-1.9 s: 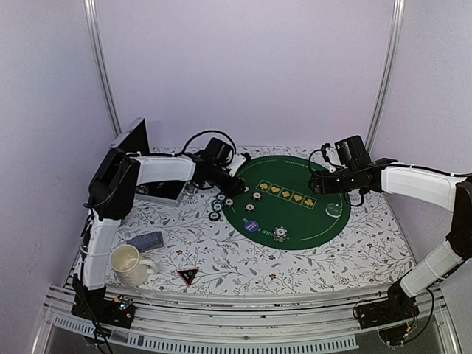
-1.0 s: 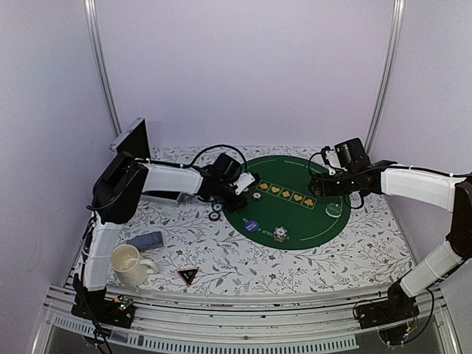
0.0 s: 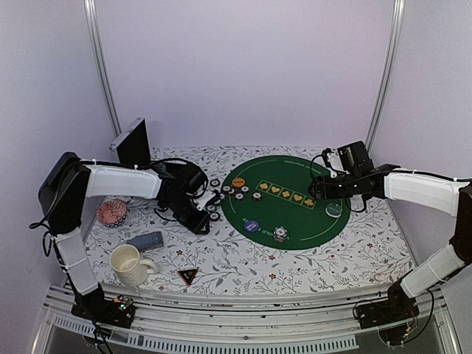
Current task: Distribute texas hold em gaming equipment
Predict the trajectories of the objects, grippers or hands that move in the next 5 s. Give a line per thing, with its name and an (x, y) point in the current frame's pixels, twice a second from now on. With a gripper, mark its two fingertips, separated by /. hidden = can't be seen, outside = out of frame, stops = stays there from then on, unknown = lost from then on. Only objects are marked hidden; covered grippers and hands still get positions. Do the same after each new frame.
robot's left gripper: (201, 228)/(208, 232) (208, 217)/(214, 221) (197, 197)/(206, 201) (163, 186)/(181, 202) (137, 200)/(147, 222) (142, 218)/(150, 239) (145, 223)/(151, 245) (146, 221)/(152, 244) (146, 219)/(151, 244) (147, 225)/(152, 249) (147, 230)/(151, 253)
robot's right gripper: (309, 190)/(329, 189) (309, 191)/(329, 190) (312, 191)/(331, 189) (301, 189)/(320, 180) (297, 192)/(311, 178) (299, 198)/(312, 182) stops

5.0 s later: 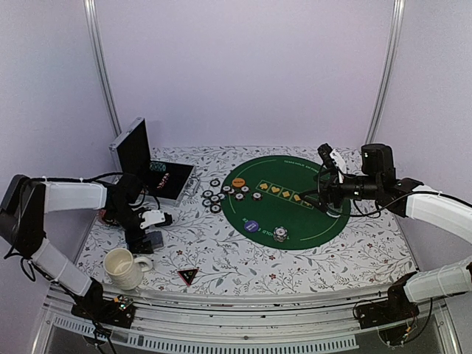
blue-backed deck of cards: (145, 241) (145, 241) (147, 235) (174, 212) (194, 200) (202, 198) (203, 198) (205, 202) (214, 203) (224, 200) (224, 199)
robot's left gripper: (147, 229)/(152, 253) (150, 232)/(153, 252) (155, 230)/(157, 243) (179, 209)/(179, 223) (202, 193)/(200, 208) (203, 195)/(201, 209) (205, 192)/(204, 206) (207, 191)/(205, 212) (207, 176)/(208, 211) (209, 180)/(210, 217) (220, 177)/(221, 212)
robot's right gripper: (300, 196)/(312, 179) (300, 196)/(312, 179) (300, 195)/(314, 179) (286, 177)/(300, 181) (228, 186)/(240, 193) (212, 192)/(220, 201) (205, 195)/(210, 204) (208, 200)/(208, 201) (229, 199)/(229, 200) (238, 199)/(239, 200) (238, 198)/(238, 199)

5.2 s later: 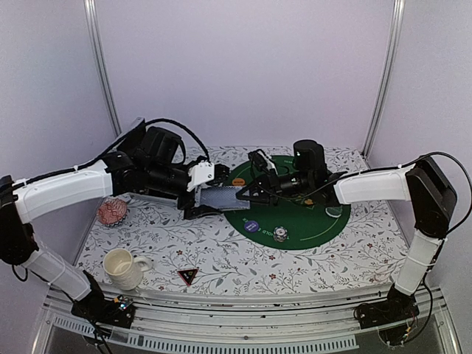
blue-backed playing card: hidden hidden hidden hidden hidden (227, 195) (230, 196) (234, 197) (238, 195) (241, 192) (241, 191)
robot's left gripper: (221, 179)/(221, 213) (227, 185)/(225, 213) (227, 190)/(226, 210) (227, 190)/(226, 209) (227, 190)/(226, 208) (225, 190)/(224, 206) (223, 193)/(223, 209) (224, 195)/(224, 210) (223, 193)/(224, 208) (224, 191)/(225, 206) (226, 189)/(227, 204)
robot's right gripper: (237, 198)/(237, 199) (236, 198)/(236, 199) (236, 197)/(236, 198) (236, 192)/(237, 200) (221, 192)/(228, 202) (229, 193)/(239, 199) (234, 196)/(241, 199) (236, 192)/(244, 195) (240, 189)/(243, 191) (244, 185)/(245, 186) (243, 184)/(247, 186)

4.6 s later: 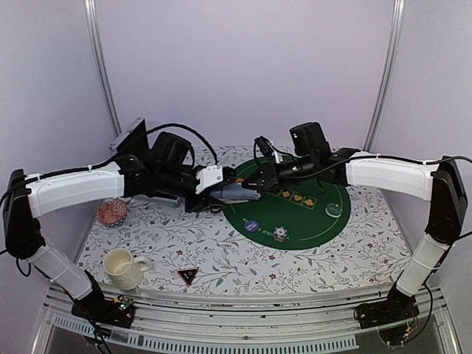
blue-backed deck of cards: (226, 194) (227, 192) (228, 192) (228, 191) (226, 190) (223, 191) (214, 181) (208, 178) (204, 180) stops
blue-backed playing card: (241, 192) (241, 190) (241, 190) (240, 190) (239, 190) (250, 173) (271, 160) (284, 171) (293, 191) (302, 216) (307, 235)
robot's left gripper: (224, 190)/(225, 205) (226, 189)/(227, 204) (224, 190)/(227, 204) (223, 189)/(226, 202) (222, 188)/(224, 201) (217, 190)/(220, 203) (208, 183)/(212, 196) (203, 179)/(208, 192) (194, 182)/(201, 195) stops
robot's right gripper: (244, 185)/(246, 186) (244, 184)/(247, 186) (244, 183)/(248, 186) (245, 183)/(248, 185) (248, 184)/(248, 184) (257, 165)/(257, 165) (282, 148)/(282, 148) (286, 152)/(287, 152) (287, 164)/(287, 164) (311, 210)/(311, 210) (312, 211)/(332, 221)

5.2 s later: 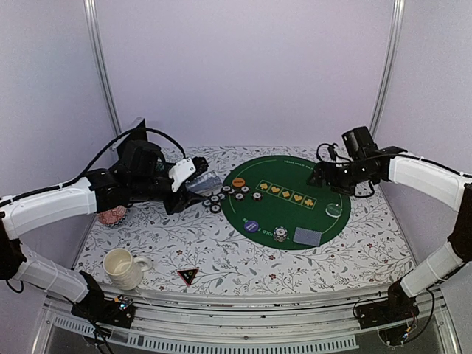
blue-backed playing card: hidden hidden hidden hidden hidden (206, 187) (207, 187) (210, 188) (214, 186) (218, 185) (223, 182)
robot's right gripper: (306, 183)/(330, 190) (267, 126)/(291, 117) (223, 172)/(239, 169) (209, 178)/(225, 178) (217, 184)/(231, 183) (218, 182)/(229, 182) (210, 177)/(223, 177) (216, 181)/(221, 181) (223, 177)/(226, 177) (226, 175)/(227, 175) (234, 169)/(234, 169)

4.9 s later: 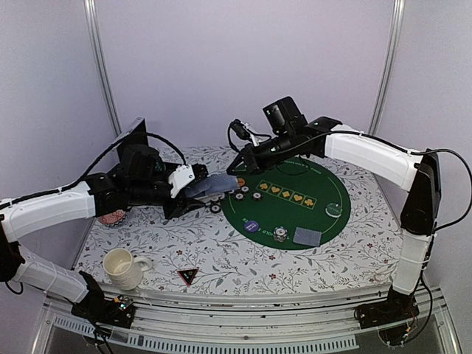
blue-backed playing card: (221, 183) (228, 179) (236, 176) (253, 153) (252, 158) (249, 165) (247, 170) stops
robot's right gripper: (230, 172)/(230, 172) (237, 166)/(237, 166) (244, 162)/(245, 162) (262, 148)/(262, 148) (262, 153)/(262, 153) (257, 165)/(257, 165) (249, 156)/(263, 169) (229, 134)/(244, 142) (207, 166)/(219, 175) (201, 182)/(213, 191) (201, 182)/(208, 190)

